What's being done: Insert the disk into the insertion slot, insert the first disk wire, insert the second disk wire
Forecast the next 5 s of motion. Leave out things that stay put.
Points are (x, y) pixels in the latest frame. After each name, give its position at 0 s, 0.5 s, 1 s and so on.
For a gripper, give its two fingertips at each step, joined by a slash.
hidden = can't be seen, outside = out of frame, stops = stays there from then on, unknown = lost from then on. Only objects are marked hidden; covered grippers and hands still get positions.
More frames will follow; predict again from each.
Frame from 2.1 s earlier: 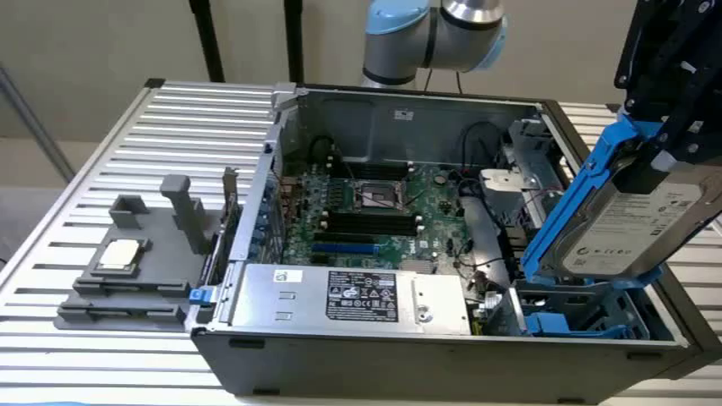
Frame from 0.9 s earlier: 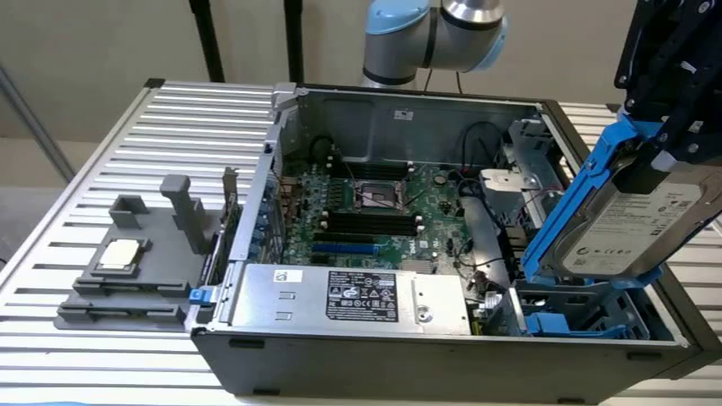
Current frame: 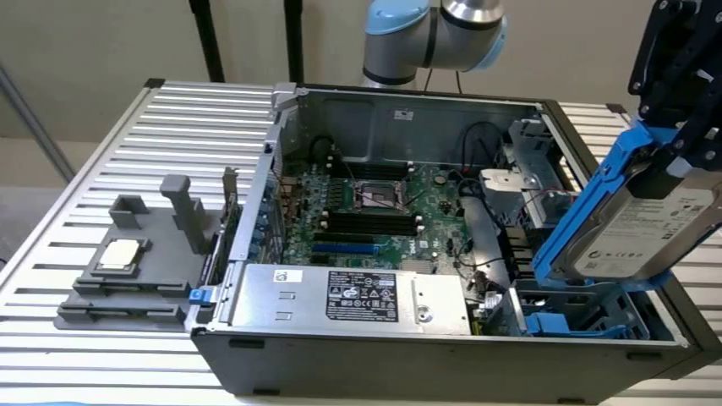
hard disk in blue caddy: (640, 212) (635, 223) (630, 234) (625, 240) (622, 243) (620, 245) (618, 246) stops
gripper: (628, 167)/(646, 190) (623, 179)/(640, 203) (619, 192)/(636, 216) (614, 200)/(630, 224) (611, 205)/(627, 228) (609, 206)/(624, 230) (607, 208)/(622, 232) stops

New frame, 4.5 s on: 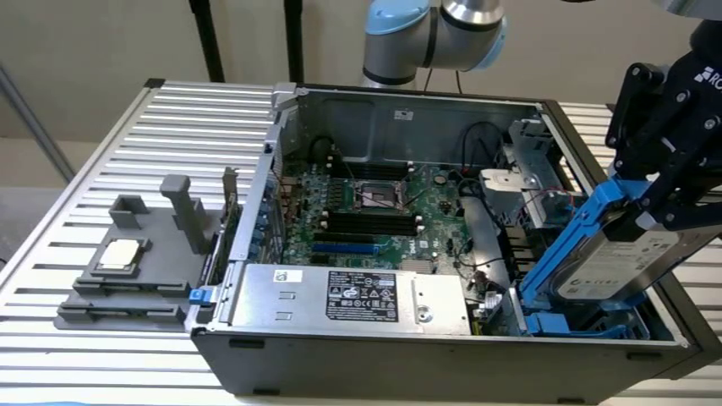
hard disk in blue caddy: (615, 246) (613, 247) (612, 249) (610, 250) (608, 251) (607, 253) (605, 254) (592, 268) (564, 300) (553, 312) (553, 312)
gripper: (605, 209)/(619, 233) (605, 211)/(619, 235) (604, 214)/(618, 238) (602, 216)/(616, 240) (600, 217)/(613, 241) (597, 218)/(611, 242) (595, 220)/(608, 244) (593, 221)/(607, 246) (591, 218)/(609, 250) (593, 217)/(611, 250) (598, 217)/(616, 250)

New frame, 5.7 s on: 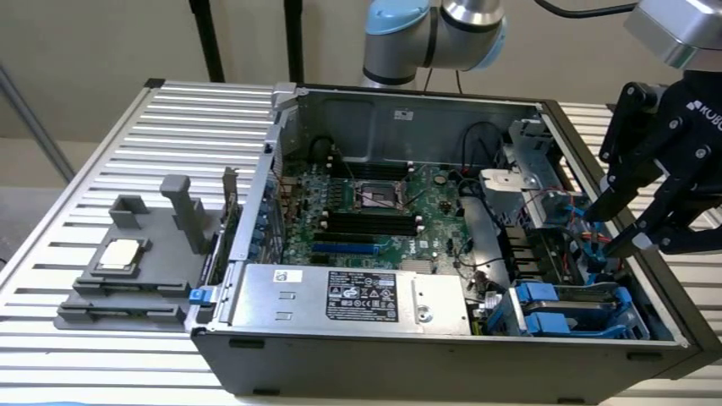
gripper: (598, 218)/(616, 250) (598, 218)/(616, 250) (598, 218)/(616, 250) (603, 218)/(621, 250) (620, 222)/(639, 254) (627, 228)/(646, 259) (628, 233)/(647, 264) (621, 236)/(640, 266) (615, 239)/(632, 268) (610, 243)/(627, 272) (605, 247)/(621, 276)

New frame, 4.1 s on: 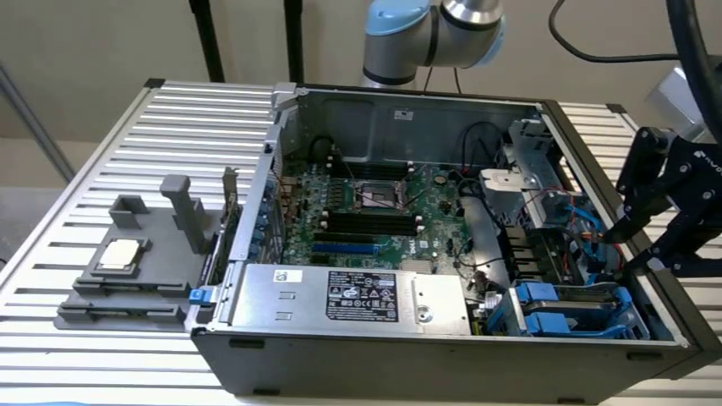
gripper: (614, 240)/(631, 269) (609, 244)/(626, 273) (603, 248)/(619, 276) (595, 246)/(610, 274) (589, 240)/(607, 274) (577, 240)/(596, 274) (577, 241)/(595, 275) (584, 253)/(603, 289) (587, 257)/(607, 294) (599, 255)/(619, 292) (608, 258)/(628, 295)

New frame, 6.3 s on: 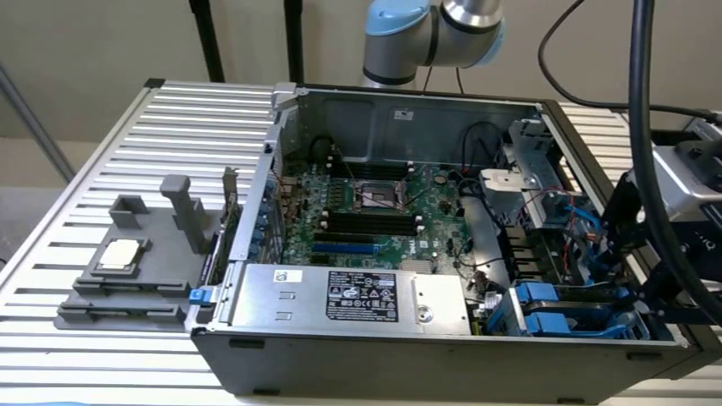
gripper: (598, 268)/(618, 305) (598, 270)/(615, 301) (598, 271)/(613, 297) (601, 277)/(608, 290) (601, 277)/(609, 290) (601, 277)/(609, 289) (602, 279)/(606, 285) (597, 275)/(601, 281) (581, 275)/(585, 281) stops

